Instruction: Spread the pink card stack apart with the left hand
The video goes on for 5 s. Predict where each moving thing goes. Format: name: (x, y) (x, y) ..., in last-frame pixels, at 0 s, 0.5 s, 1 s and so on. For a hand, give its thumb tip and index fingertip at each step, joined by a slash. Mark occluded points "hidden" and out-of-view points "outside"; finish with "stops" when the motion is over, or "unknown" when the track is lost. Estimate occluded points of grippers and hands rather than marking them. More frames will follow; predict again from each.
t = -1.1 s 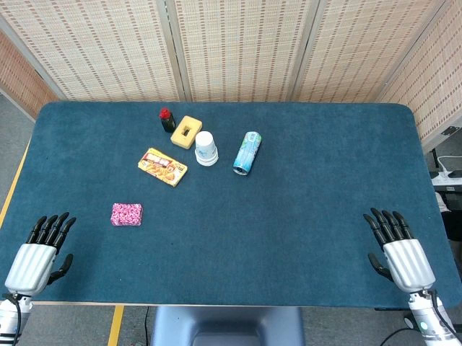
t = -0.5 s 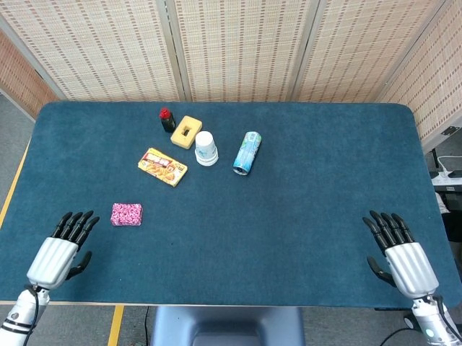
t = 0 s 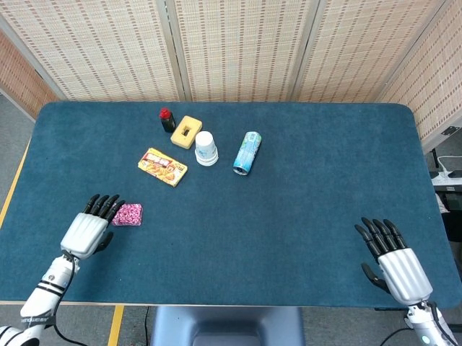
pink patterned card packet: (126, 213) (126, 213) (126, 213) (126, 213) (126, 213) (126, 213) (126, 213) (127, 213) (124, 208) (104, 194) (93, 196)
left robot hand: (112, 233)/(124, 201) (133, 230)/(145, 201) (131, 225)/(142, 197) (127, 225)/(137, 198) (126, 225)/(135, 199) (125, 225)/(134, 201) (125, 225)/(132, 202) (125, 224)/(133, 200) (123, 219)/(130, 195) (103, 205)/(108, 181) (93, 208)/(97, 183)
right robot hand: (362, 264)/(355, 225) (359, 269)/(349, 231) (359, 271)/(348, 233) (358, 273)/(347, 234) (357, 274)/(346, 235) (357, 274)/(346, 235) (357, 274)/(346, 235) (357, 274)/(345, 236) (357, 274)/(345, 236) (356, 276)/(344, 238) (355, 277)/(342, 239)

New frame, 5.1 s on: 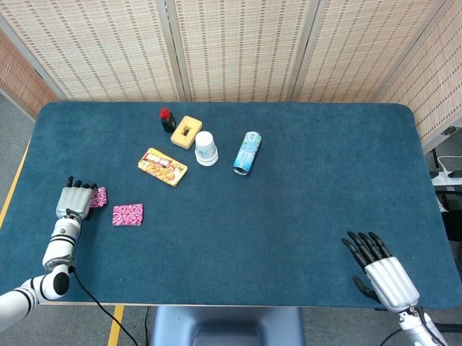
pink patterned card packet: (92, 197) (99, 200) (99, 200) (99, 200) (99, 200) (99, 200) (99, 200) (99, 200) (99, 200) (100, 196) (100, 192)
pink patterned card packet: (127, 215) (127, 215) (127, 215) (127, 215) (127, 215) (127, 215) (127, 213) (115, 214) (95, 217) (94, 220) (95, 221)
left robot hand: (92, 210)/(95, 185) (97, 212)/(103, 182) (118, 225)/(128, 193) (130, 226)/(139, 199) (127, 225)/(135, 200) (125, 225)/(132, 201) (125, 224)/(131, 199) (113, 225)/(118, 201) (93, 228)/(96, 205) (92, 231)/(96, 203) (93, 233)/(97, 199)

